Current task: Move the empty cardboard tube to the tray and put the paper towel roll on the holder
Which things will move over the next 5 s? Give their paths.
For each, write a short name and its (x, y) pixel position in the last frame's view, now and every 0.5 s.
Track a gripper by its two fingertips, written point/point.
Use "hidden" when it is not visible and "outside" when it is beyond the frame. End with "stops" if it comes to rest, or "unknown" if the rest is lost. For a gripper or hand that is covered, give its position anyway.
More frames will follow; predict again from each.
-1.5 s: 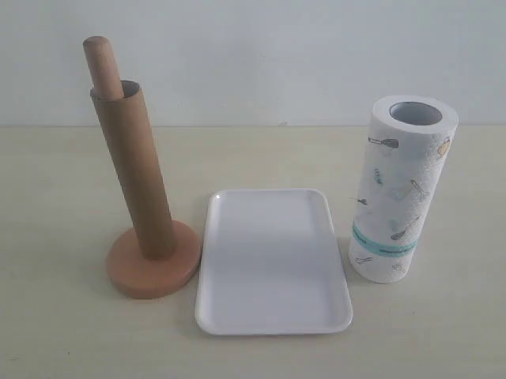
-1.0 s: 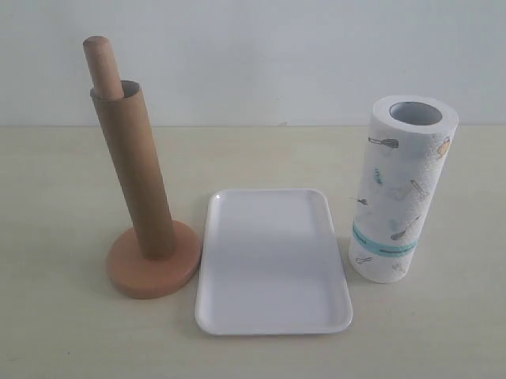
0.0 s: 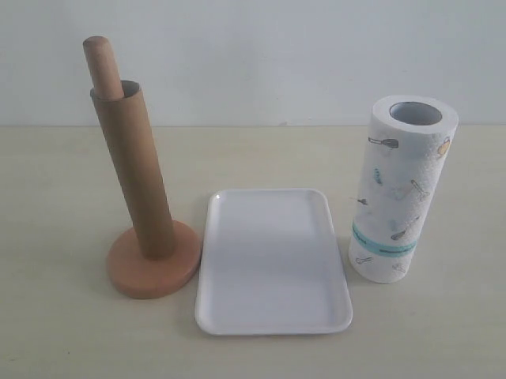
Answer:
brown cardboard tube: (136, 170) (136, 170) (136, 170) (136, 170) (136, 170) (136, 170) (136, 170) (135, 166) (118, 124) (71, 12) (109, 47)
robot's left gripper: outside outside outside outside (59, 159)/(62, 161) (93, 207)/(118, 220) (105, 177)/(144, 201) (135, 158)/(173, 181) (127, 112)/(156, 129) outside outside

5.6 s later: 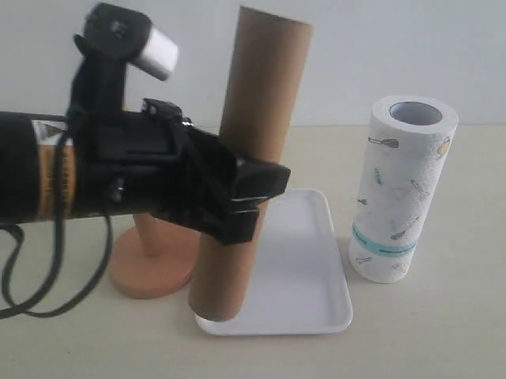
brown cardboard tube: (250, 164) (274, 178) (278, 184) (270, 195) (271, 176) (284, 164) (284, 128) (227, 150) (235, 189) (254, 212) (267, 238)
robot's left gripper: (245, 154)/(286, 178) (275, 167)/(317, 173) (284, 172)/(322, 162) (257, 187)/(290, 183) (262, 158)/(298, 158) (288, 170)/(325, 164) (278, 122)/(319, 129) (221, 130)/(262, 159) (229, 176)/(269, 185) (265, 218)/(301, 215) (259, 222)/(299, 216)

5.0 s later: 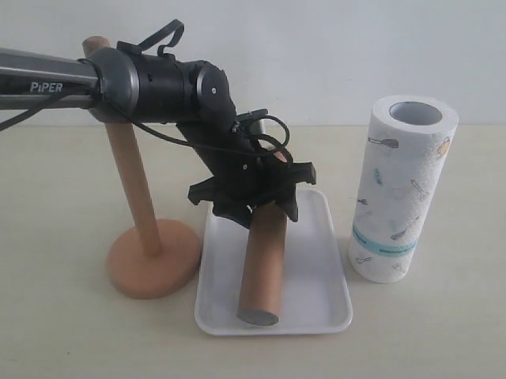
brown cardboard tube: (267, 238) (276, 245) (282, 250) stops
robot's left gripper: (259, 222)/(299, 216) (269, 210)/(299, 203) (286, 127)/(289, 126) outside outside outside outside outside outside outside outside

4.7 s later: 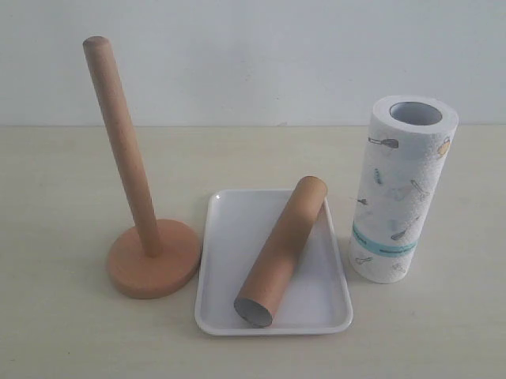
robot's right gripper: outside outside outside outside outside outside (459, 209)/(462, 208) (417, 222)/(489, 200) (409, 207)/(487, 183) (370, 220)/(434, 191) (360, 177)/(405, 160)

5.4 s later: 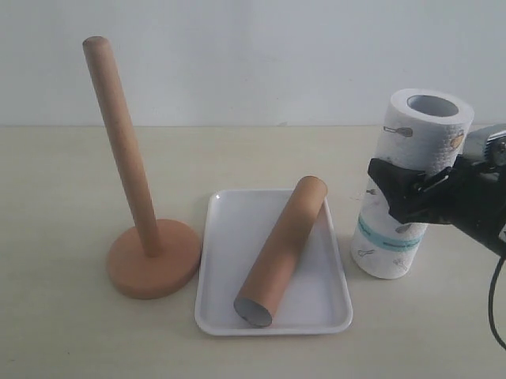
printed white paper towel roll: (409, 182) (440, 136) (446, 93) (352, 63) (172, 22) (104, 17) (96, 28) (97, 76) (107, 105) (120, 128) (131, 161)
robot's right gripper: (371, 167)/(418, 156) (389, 103)/(445, 83) (452, 27)/outside outside outside outside outside (26, 1)/outside (40, 83)/(113, 66) (71, 102)/(138, 87) (91, 162)/(150, 139)

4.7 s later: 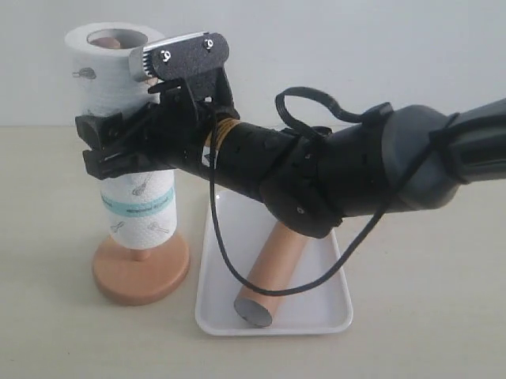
printed white paper towel roll: (125, 137) (135, 177) (132, 182) (132, 186) (131, 188) stops
wooden paper towel holder: (132, 198) (137, 202) (138, 207) (136, 209) stops
robot's right gripper: (82, 125)/(145, 105) (94, 167)/(151, 143) (94, 178)/(160, 150) (89, 162)/(167, 127) (50, 153)/(150, 113) (102, 149)/(216, 92) (293, 32)/(297, 30) outside outside outside outside

